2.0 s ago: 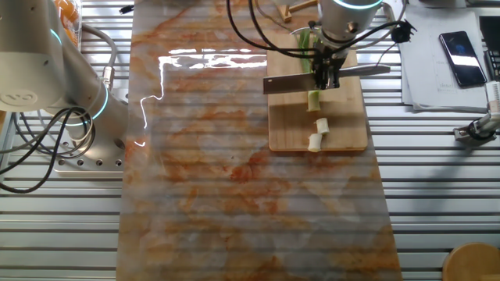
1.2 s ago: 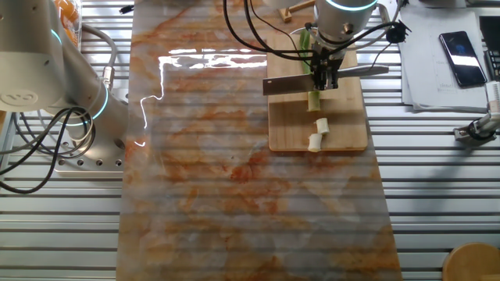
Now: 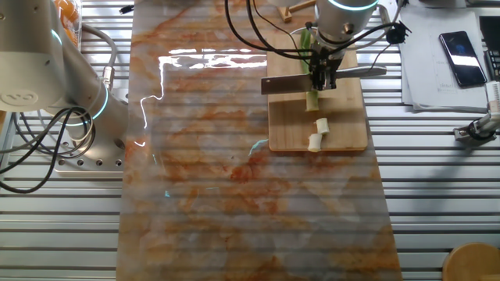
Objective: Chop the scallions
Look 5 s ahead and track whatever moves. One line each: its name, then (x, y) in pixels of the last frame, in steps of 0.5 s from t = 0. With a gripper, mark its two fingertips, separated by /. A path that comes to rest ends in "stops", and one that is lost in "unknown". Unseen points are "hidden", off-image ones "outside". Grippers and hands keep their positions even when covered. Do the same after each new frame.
steel cleaver knife: (318, 80) (318, 80) (317, 79) (315, 78) (311, 78) (309, 77) (322, 77) (329, 78) (326, 78) stops
pale green-white scallion piece: (312, 101) (312, 101) (311, 100) (308, 100) (304, 99) (302, 99) (313, 97) (319, 96) (317, 98) stops
gripper: (314, 88)/(314, 88) (314, 88)/(315, 88) (315, 87)/(315, 88) (313, 87)/(313, 87) (302, 88)/(302, 88) (306, 87)/(306, 87) (328, 85)/(328, 85) (327, 85)/(327, 86) (325, 86)/(325, 86) (321, 87)/(321, 87) (320, 88)/(320, 88)

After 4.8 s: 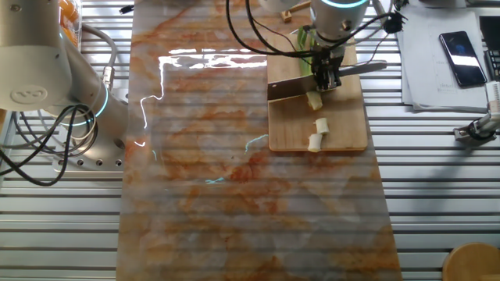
steel cleaver knife: (322, 80) (322, 79) (324, 77) (319, 77) (310, 78) (307, 80) (313, 84) (316, 88) (317, 89) (318, 80) (323, 66)
pale green-white scallion piece: (314, 100) (315, 100) (315, 100) (315, 100) (314, 100) (315, 100) (317, 102) (321, 107) stops
gripper: (319, 88)/(319, 89) (321, 87)/(321, 87) (321, 85)/(322, 86) (316, 85)/(316, 85) (306, 86)/(307, 86) (304, 88)/(304, 88) (311, 90)/(311, 90) (313, 97)/(313, 97) (314, 98)/(314, 98) (316, 86)/(316, 87) (320, 74)/(320, 74)

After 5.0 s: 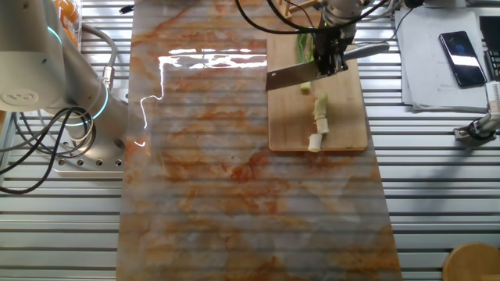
steel cleaver knife: (323, 66) (329, 60) (325, 57) (321, 54) (317, 52) (314, 53) (311, 55) (309, 57) stops
gripper: (320, 74)/(320, 74) (324, 66)/(324, 66) (321, 62)/(322, 62) (313, 64)/(313, 65) (313, 61)/(313, 61) (312, 63)/(312, 63) (310, 64)/(310, 64) (306, 66)/(306, 66) stops

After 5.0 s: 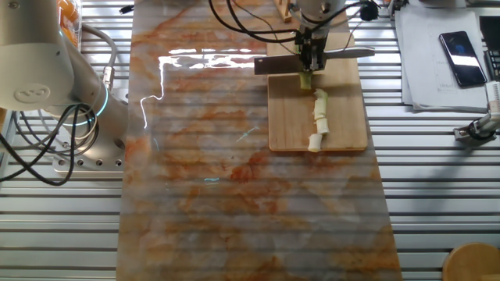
steel cleaver knife: (309, 60) (314, 59) (319, 59) (319, 59) (316, 60) (313, 61) (314, 60) (319, 60) (323, 59) stops
scallion stalk with green leaves: (306, 58) (310, 57) (314, 56) (314, 56) (313, 57) (311, 57) (312, 57) (315, 57) (318, 57) stops
short green scallion piece: (305, 80) (310, 80) (314, 80) (314, 80) (313, 80) (312, 80) (312, 80) (316, 80) (319, 80) stops
gripper: (306, 69)/(306, 69) (308, 68)/(308, 69) (315, 68)/(315, 68) (317, 68)/(317, 68) (313, 68)/(313, 69) (310, 69)/(310, 69) (310, 69)/(310, 69) (318, 69)/(318, 69) stops

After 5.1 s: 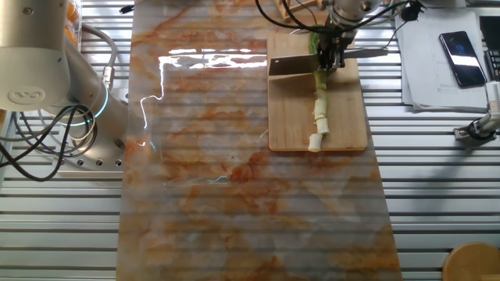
steel cleaver knife: (323, 60) (324, 61) (328, 61) (328, 62) (330, 65) (330, 69) (331, 62) (331, 56) (332, 49) (334, 39) (336, 29)
short green scallion piece: (320, 80) (321, 80) (323, 80) (323, 81) (325, 85) (327, 89) (329, 91) (331, 92) stops
gripper: (320, 69)/(320, 70) (321, 69)/(321, 70) (326, 68)/(326, 69) (325, 69)/(325, 69) (326, 73)/(326, 73) (326, 77)/(326, 77) (327, 80)/(327, 80) (328, 79)/(328, 80) (328, 54)/(328, 55) (324, 41)/(324, 42) (332, 39)/(332, 40)

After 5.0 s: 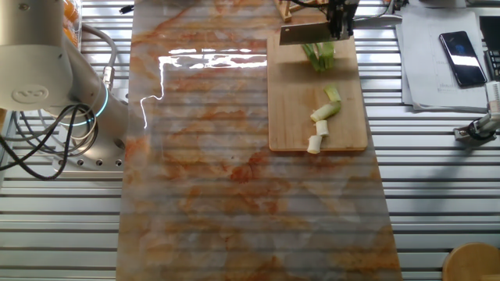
steel cleaver knife: (336, 29) (336, 31) (336, 35) (337, 38) (336, 41) (335, 43) (334, 44) stops
gripper: (332, 39)/(332, 40) (331, 42)/(331, 42) (332, 44)/(332, 45) (333, 48)/(333, 48) (331, 50)/(331, 50) (331, 52)/(331, 52) (330, 53)/(330, 53) (330, 54)/(330, 54) (332, 53)/(332, 53) (331, 54)/(332, 55) (324, 55)/(324, 55)

